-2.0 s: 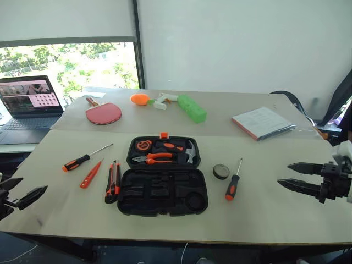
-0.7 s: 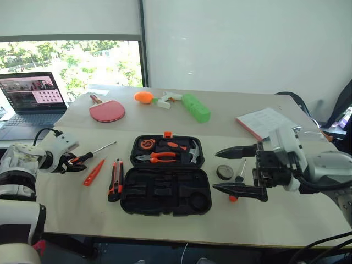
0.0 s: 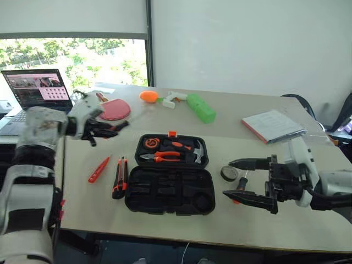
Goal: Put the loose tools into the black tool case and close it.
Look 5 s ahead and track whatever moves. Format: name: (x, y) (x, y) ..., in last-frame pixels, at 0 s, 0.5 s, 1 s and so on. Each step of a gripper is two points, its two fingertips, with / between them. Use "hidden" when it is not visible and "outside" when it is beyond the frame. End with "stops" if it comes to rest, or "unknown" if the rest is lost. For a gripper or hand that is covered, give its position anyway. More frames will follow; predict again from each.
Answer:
orange and black screwdriver: (124, 124) (153, 151) (157, 161) (161, 170) (162, 170) (162, 170) (163, 170) (163, 170) (163, 172) (166, 172) (168, 173)
orange and black utility knife: (120, 179) (117, 180) (119, 179) (119, 179) (120, 179) (120, 179) (120, 179) (120, 179) (121, 179) (123, 179) (128, 178)
left gripper: (116, 128)/(118, 134) (145, 151)/(147, 158) (149, 159)/(151, 167) (158, 158)/(158, 167) (161, 163)/(163, 168) (163, 164)/(165, 169) (164, 164)/(166, 168) (160, 167)/(162, 170) (160, 169)/(162, 173) (162, 170)/(163, 174) (164, 171)/(165, 175)
right gripper: (228, 164)/(222, 192) (229, 167)/(222, 193) (229, 167)/(220, 193) (228, 167)/(219, 193) (227, 168)/(217, 193) (227, 169)/(217, 194) (227, 169)/(217, 194) (227, 169)/(217, 193) (227, 169)/(217, 192) (227, 170)/(215, 192) (229, 171)/(217, 190)

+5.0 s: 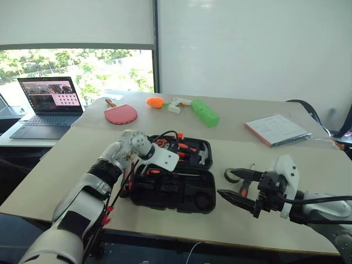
orange and black screwdriver: (168, 173) (164, 174) (163, 174) (163, 174) (164, 174) (161, 173) stops
orange and black screwdriver: (245, 187) (241, 185) (240, 184) (240, 184) (272, 178) (191, 167) (185, 174) (182, 179) (182, 179) stops
orange and black utility knife: (128, 178) (121, 180) (120, 180) (120, 180) (122, 180) (117, 181) stops
black tool case: (173, 174) (170, 175) (168, 174) (168, 174) (170, 174) (167, 174) stops
left gripper: (164, 171)/(165, 175) (175, 136)/(175, 149) (181, 135)/(175, 157) (183, 133)/(177, 157) (179, 135)/(174, 157) (140, 145)/(136, 169) (133, 149)/(130, 174) (129, 150)/(126, 175) (130, 148)/(128, 174) (131, 149)/(128, 174) (132, 149)/(131, 174)
right gripper: (229, 171)/(217, 190) (269, 175)/(247, 182) (251, 186)/(230, 185) (244, 188)/(230, 186) (277, 180)/(267, 179) (201, 164)/(198, 175) (196, 171)/(194, 181) (193, 171)/(189, 192) (184, 171)/(181, 180) (180, 174)/(178, 180) (177, 175)/(175, 179)

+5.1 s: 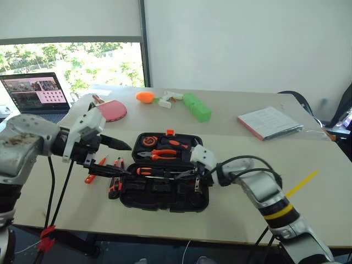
red voltage tester pen: (96, 171) (93, 171) (96, 170) (96, 170) (96, 169) (99, 166) (114, 155) (133, 168) (152, 181) stops
left gripper: (132, 150)/(131, 174) (68, 176)/(82, 191) (65, 174)/(80, 186) (85, 166)/(97, 176) (97, 163)/(104, 170) (99, 161)/(103, 167) (113, 151)/(117, 158) (130, 165)/(133, 171) (147, 178)/(149, 184) (146, 178)/(148, 185) (144, 177)/(146, 184)
right gripper: (177, 175)/(174, 179) (205, 161)/(203, 185) (200, 161)/(200, 191) (197, 162)/(196, 194) (197, 163)/(194, 194) (204, 168)/(199, 197) (217, 181)/(212, 208) (217, 181)/(210, 208) (217, 181)/(208, 207) (215, 181)/(206, 207) (214, 180)/(205, 206)

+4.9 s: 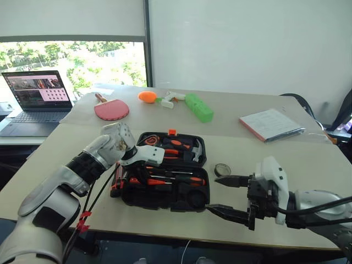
left gripper: (145, 178)/(146, 185) (144, 174)/(145, 180) (146, 171)/(147, 176) (146, 173)/(147, 178) (146, 175)/(147, 179) (146, 176)/(147, 180) (147, 177)/(148, 181) (147, 177)/(148, 182) (118, 148)/(121, 165) (115, 152)/(123, 164) (122, 152)/(133, 162)
right gripper: (214, 180)/(205, 206) (214, 181)/(204, 206) (213, 181)/(204, 206) (213, 180)/(204, 205) (212, 179)/(203, 204) (211, 178)/(202, 203) (211, 177)/(201, 201) (211, 175)/(201, 198) (212, 172)/(204, 196) (206, 169)/(200, 195) (200, 172)/(195, 199)

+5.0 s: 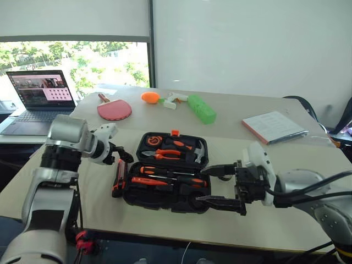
orange and black screwdriver: (163, 172) (163, 172) (162, 171) (145, 165) (144, 163) (147, 162) (150, 162) (149, 162) (148, 162) (151, 162) (156, 162)
orange and black screwdriver: (182, 180) (181, 180) (180, 178) (162, 170) (161, 169) (164, 169) (167, 169) (166, 169) (165, 169) (168, 169) (172, 169)
red voltage tester pen: (150, 182) (150, 182) (149, 181) (132, 174) (131, 173) (134, 172) (137, 170) (136, 171) (135, 171) (138, 170) (143, 170)
orange and black utility knife: (120, 178) (119, 178) (119, 179) (102, 172) (102, 173) (105, 170) (109, 169) (107, 170) (107, 170) (109, 169) (113, 168)
black tool case: (169, 173) (167, 173) (167, 171) (149, 164) (148, 163) (151, 162) (154, 162) (153, 162) (152, 162) (155, 162) (160, 162)
left gripper: (122, 152)/(133, 162) (118, 163)/(133, 169) (121, 166)/(133, 169) (106, 161)/(116, 164) (105, 158)/(117, 164) (92, 153)/(104, 162) (102, 160)/(112, 169) (109, 154)/(121, 163) (102, 155)/(113, 164) (105, 157)/(115, 165) (111, 159)/(121, 167)

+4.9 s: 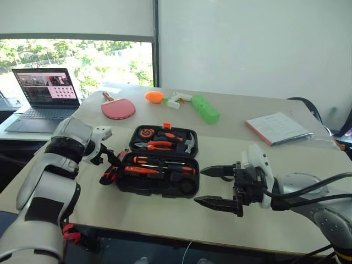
orange and black utility knife: (113, 168) (114, 168) (112, 168) (98, 157) (136, 166) (145, 183) stops
left gripper: (111, 158)/(121, 167) (113, 159)/(122, 167) (111, 162)/(121, 168) (98, 153)/(107, 158) (134, 162)/(139, 170) (140, 178)/(143, 188) (139, 178)/(145, 194) (141, 172)/(142, 178) (137, 172)/(138, 178) (139, 172)/(140, 178) (134, 176)/(135, 181)

